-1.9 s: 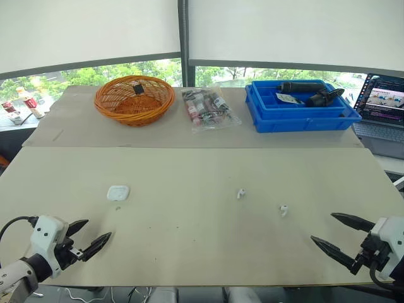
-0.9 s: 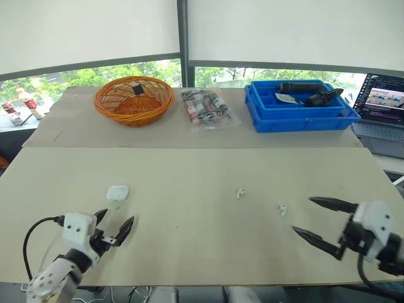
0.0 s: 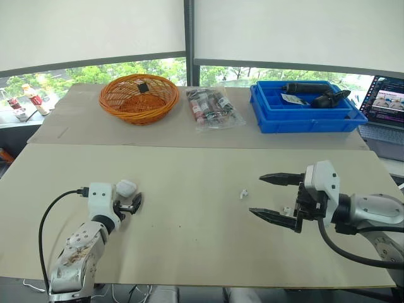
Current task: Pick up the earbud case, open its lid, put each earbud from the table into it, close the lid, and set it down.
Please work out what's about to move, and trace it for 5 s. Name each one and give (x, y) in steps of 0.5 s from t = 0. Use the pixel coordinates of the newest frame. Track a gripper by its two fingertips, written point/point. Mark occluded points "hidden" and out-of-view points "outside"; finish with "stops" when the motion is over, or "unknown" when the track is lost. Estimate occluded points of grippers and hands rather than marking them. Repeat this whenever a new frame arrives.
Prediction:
white earbud case: (126, 188) (124, 189) (124, 189) (151, 194) (189, 198) (207, 193) (215, 191) (217, 189) (222, 200) (223, 210) (222, 211)
left gripper: (115, 191)/(141, 193) (112, 188)/(136, 196) (115, 184)/(138, 195) (144, 188)/(161, 202) (185, 188)/(196, 208) (205, 181)/(211, 206) (213, 178)/(218, 205) (209, 179)/(215, 209) (213, 188)/(218, 220) (218, 200)/(221, 221) (218, 205)/(221, 218)
right gripper: (259, 178)/(249, 209) (256, 181)/(247, 211) (249, 181)/(242, 216) (252, 184)/(242, 218) (249, 189)/(238, 218) (231, 191)/(218, 209) (222, 192)/(210, 202) (222, 190)/(212, 198) (226, 197)/(220, 209) (227, 204)/(224, 218) (233, 198)/(230, 222)

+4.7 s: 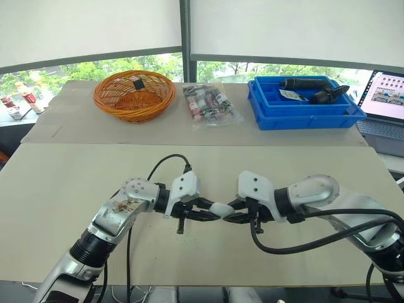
white earbud case: (222, 211) (222, 211) (225, 208) (223, 208) (211, 185) (193, 175) (183, 173) (181, 175) (180, 177) stops
left gripper: (218, 205)/(221, 218) (217, 206)/(222, 218) (220, 204)/(225, 217) (217, 206)/(222, 220) (206, 186)/(212, 194) (189, 178)/(196, 185) (180, 175)/(187, 182) (178, 178)/(186, 184) (177, 180)/(185, 186) stops
right gripper: (227, 205)/(223, 219) (237, 194)/(234, 225) (227, 185)/(223, 216) (232, 177)/(227, 206) (258, 177)/(248, 206) (328, 216)/(303, 234) (350, 223)/(319, 240) (312, 211)/(286, 223) (274, 200)/(254, 205) (249, 193)/(236, 196) (244, 194)/(239, 197)

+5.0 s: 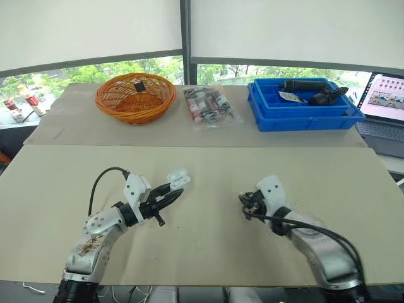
white earbud case: (179, 179) (179, 191) (175, 193) (177, 191) (180, 193) (181, 193) (184, 190) (196, 175) (203, 164) stops
white earbud: (242, 196) (288, 252) (295, 256) (295, 258) (295, 258) (294, 257) (292, 256) hidden hidden hidden hidden
left gripper: (176, 183)/(184, 189) (175, 194)/(184, 201) (172, 196)/(181, 202) (174, 195)/(182, 201) (176, 196)/(185, 203) (177, 197)/(186, 203) (180, 193)/(189, 200) (193, 178)/(202, 184) (200, 168)/(209, 174) stops
right gripper: (244, 194)/(239, 197) (285, 247)/(287, 258) (290, 251)/(292, 261) (287, 244)/(292, 266) (291, 240)/(294, 263) (290, 247)/(290, 263) (278, 238)/(276, 245) (234, 174)/(229, 177) (209, 148)/(202, 150) (203, 153)/(197, 155) (205, 156)/(194, 160)

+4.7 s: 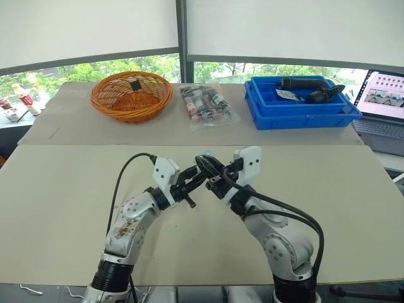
white earbud case: (203, 161) (203, 161) (201, 164) (196, 170) (189, 178) (190, 178) (193, 177) (193, 181) (192, 186) (191, 190) (193, 189)
white earbud: hidden hidden (198, 168) (193, 174) (186, 181) (188, 181) (190, 181) (190, 184) (189, 190) (189, 194) (191, 193)
white earbud: hidden hidden (285, 210) (288, 212) (289, 212) (289, 212) hidden (279, 225) (285, 244) (291, 264) (292, 265)
left gripper: (200, 165)/(209, 172) (199, 166)/(208, 172) (197, 168)/(205, 174) (192, 174)/(200, 179) (185, 181)/(193, 187) (187, 181)/(195, 187) (189, 181)/(196, 186) (189, 184)/(197, 189) (188, 189)/(197, 195) (188, 193)/(196, 200) (189, 193)/(198, 199)
right gripper: (201, 155)/(195, 157) (207, 156)/(193, 162) (231, 161)/(213, 172) (285, 182)/(267, 200) (330, 221)/(306, 241) (311, 207)/(285, 216) (299, 206)/(276, 209) (285, 217)/(274, 221) (282, 241)/(280, 248) (285, 258)/(288, 270) (289, 254)/(293, 272)

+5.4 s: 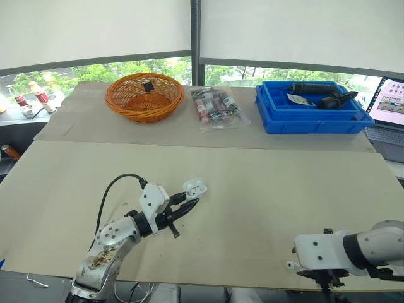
white earbud case: (195, 189) (197, 188) (196, 188) (199, 184) (212, 172) (213, 172) (213, 172) (219, 177) (229, 185) (239, 193) (236, 196)
white earbud: (193, 192) (194, 192) (194, 192) (196, 188) (209, 175) (210, 175) (210, 175) hidden hidden hidden hidden
white earbud: (292, 266) (292, 266) (290, 266) (268, 227) (217, 162) (218, 166) (218, 170) hidden hidden hidden hidden
left gripper: (191, 192)/(199, 198) (193, 191)/(201, 198) (193, 191)/(201, 198) (195, 187)/(203, 194) (208, 175)/(217, 182) (209, 175)/(217, 182) (209, 175)/(217, 182) (215, 179)/(223, 187) (225, 184)/(232, 194) (235, 190)/(241, 200) (231, 191)/(238, 203)
right gripper: (292, 251)/(297, 273) (288, 256)/(288, 273) (286, 263)/(284, 270) (266, 222)/(264, 231) (217, 155)/(211, 162) (220, 160)/(214, 165) (221, 162)/(213, 171) (225, 168)/(218, 177) (232, 178)/(227, 185) (238, 188)/(236, 192) (246, 196)/(245, 199)

